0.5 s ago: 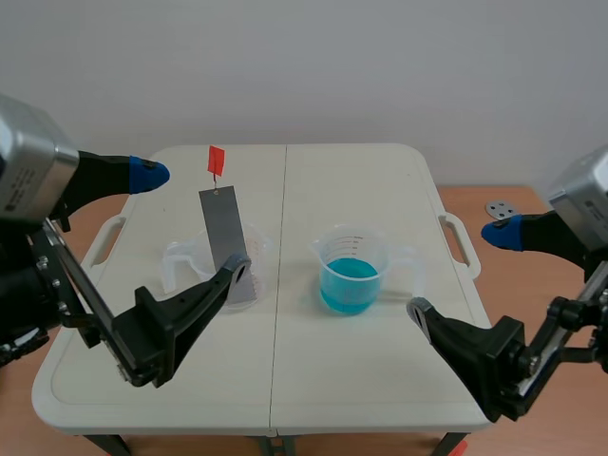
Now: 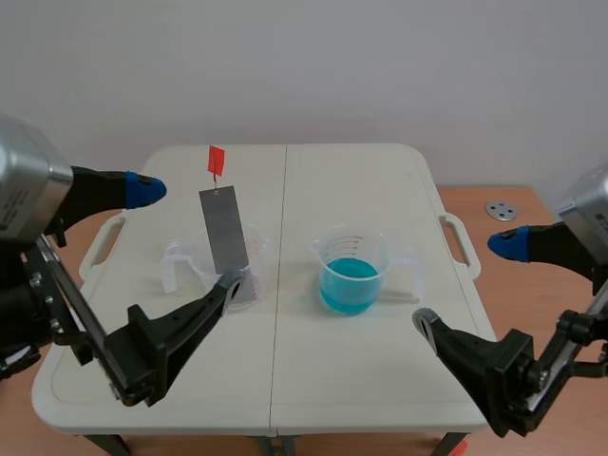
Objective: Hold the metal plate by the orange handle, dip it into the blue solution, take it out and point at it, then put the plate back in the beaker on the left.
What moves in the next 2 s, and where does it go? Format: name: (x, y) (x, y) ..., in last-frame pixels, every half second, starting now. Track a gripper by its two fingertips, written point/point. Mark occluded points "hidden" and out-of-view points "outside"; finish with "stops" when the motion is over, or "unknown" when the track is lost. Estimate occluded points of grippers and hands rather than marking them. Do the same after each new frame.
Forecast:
robot's left gripper: (159, 198)/(231, 272) (158, 203)/(228, 278) (158, 203)/(228, 277) (157, 219)/(225, 292) (155, 231)/(221, 304)
robot's right gripper: (432, 310)/(502, 246) (431, 304)/(502, 241) (423, 297)/(496, 232) (423, 299)/(496, 234) (424, 303)/(496, 237)

